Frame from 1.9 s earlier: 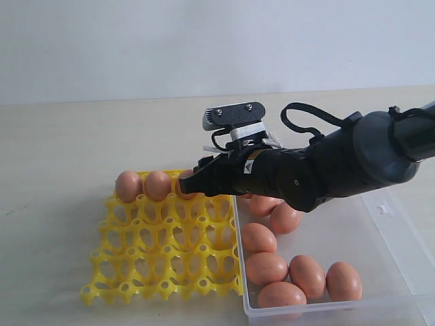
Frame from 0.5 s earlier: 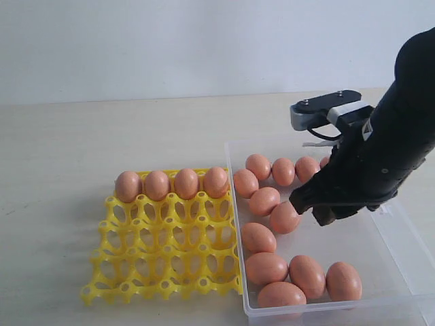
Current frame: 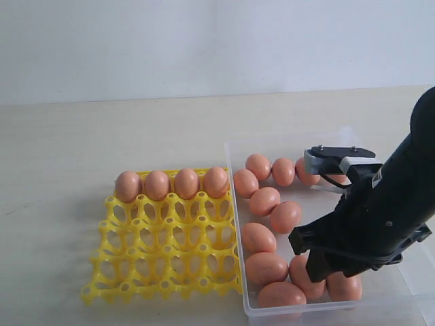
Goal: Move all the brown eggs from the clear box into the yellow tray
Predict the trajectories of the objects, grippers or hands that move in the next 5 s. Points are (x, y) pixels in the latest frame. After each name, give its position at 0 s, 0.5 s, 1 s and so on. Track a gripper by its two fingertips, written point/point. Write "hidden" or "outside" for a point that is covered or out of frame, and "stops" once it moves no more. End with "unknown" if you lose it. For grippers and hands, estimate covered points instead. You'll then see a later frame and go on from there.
brown egg: (344, 282) (344, 282) (341, 283) (345, 284) (331, 201) hidden hidden hidden hidden hidden hidden
robot's right gripper: (309, 272)/(343, 269) (320, 263)/(354, 261) (322, 271)/(362, 268) (318, 278)/(359, 274) (314, 218)/(346, 213) (185, 168)/(217, 155) (99, 192)/(127, 166) (81, 204)/(108, 178) (90, 199)/(117, 176) (95, 197)/(124, 178) (94, 195)/(123, 177)

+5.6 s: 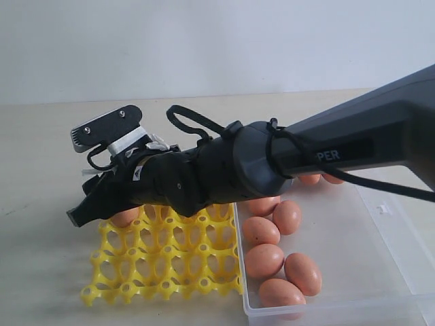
brown egg: (303, 274) (303, 274) (303, 274) (303, 274) (303, 274) (303, 268) (299, 233) (283, 184) hidden hidden hidden
brown egg: (264, 261) (264, 261) (264, 261) (264, 261) (263, 260) (260, 257) stops
brown egg: (282, 297) (282, 297) (282, 297) (282, 297) (282, 298) (281, 297) (277, 292) (279, 290) (275, 288) stops
robot's right gripper: (91, 194)/(125, 173) (96, 167)/(110, 157) (222, 135)/(225, 133) (257, 225)/(293, 211) (276, 259)/(312, 246) (277, 275)/(312, 262) (276, 259)/(302, 248) (210, 131)/(240, 120) (143, 152)/(173, 140) (131, 168)/(160, 159) (129, 177)/(158, 168)

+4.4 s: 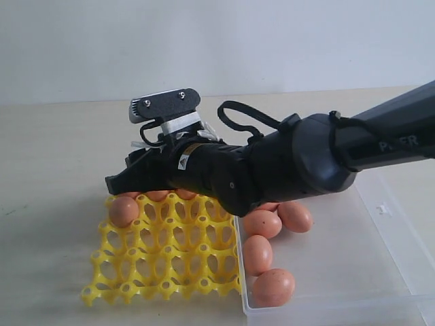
robot's right gripper: (130, 164)/(159, 154) (129, 177)/(158, 168) (131, 183)/(160, 174) (128, 185)/(157, 175) (127, 183)/(156, 174) (124, 183)/(159, 172) (136, 157)/(137, 156) (242, 168)/(257, 157) (283, 228)/(307, 211) (274, 211)/(298, 195) (277, 228)/(299, 212)

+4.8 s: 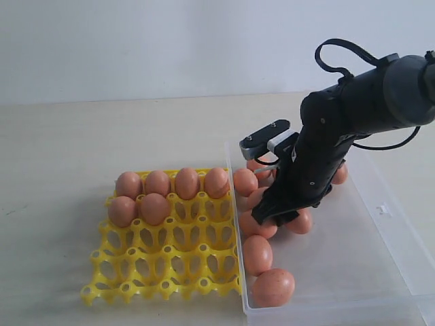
brown egg: (296, 219) hidden hidden hidden hidden hidden hidden hidden (184, 204) stops
robot's right gripper: (275, 222)/(298, 205) (276, 227)/(298, 212) (230, 149)/(255, 135) (155, 152)/(183, 138) (160, 175)/(187, 163) (164, 187)/(190, 177) (162, 182)/(190, 172) (160, 185)/(188, 175) (158, 180)/(186, 171) (180, 138)/(181, 138) (258, 139)/(285, 131)

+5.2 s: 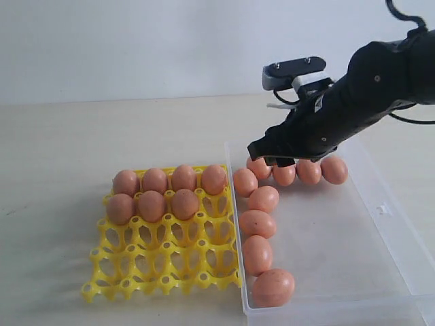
brown egg: (283, 172) (283, 172) (283, 172) (282, 172) hidden hidden hidden hidden hidden hidden (214, 201)
brown egg: (308, 170) (308, 170) (309, 170) (308, 171) (293, 172) (279, 174) hidden hidden (275, 171) stops
brown egg: (334, 170) (334, 170) (335, 170) (336, 170) (324, 174) (313, 177) hidden hidden hidden hidden hidden
robot's right gripper: (265, 159)/(294, 151) (259, 155)/(285, 150) (268, 154)/(295, 151) (268, 169)/(294, 166) (266, 169)/(290, 166) (195, 136)/(223, 131) (206, 154)/(234, 148) (192, 175)/(219, 167) (193, 179)/(219, 170) (194, 179)/(221, 171) (192, 178)/(224, 169)

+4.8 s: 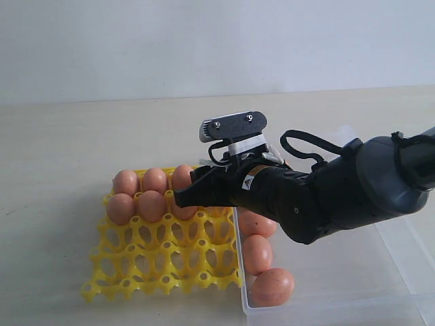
brown egg: (275, 171) (275, 171) (275, 171) (275, 171) (275, 171) (275, 171) (275, 173) (275, 174) hidden hidden (249, 164)
brown egg: hidden hidden (294, 193) (294, 193) (294, 193) (295, 193) (292, 190) (292, 192) (294, 198) (283, 183) (275, 172)
robot's right gripper: (194, 179)/(222, 170) (192, 172)/(224, 164) (233, 133)/(234, 133) (292, 156)/(312, 150) (287, 178)/(314, 169) (281, 188)/(306, 179) (274, 189)/(299, 182) (274, 192)/(300, 185) (277, 200)/(303, 193) (277, 175)/(304, 166) (182, 160)/(212, 147)

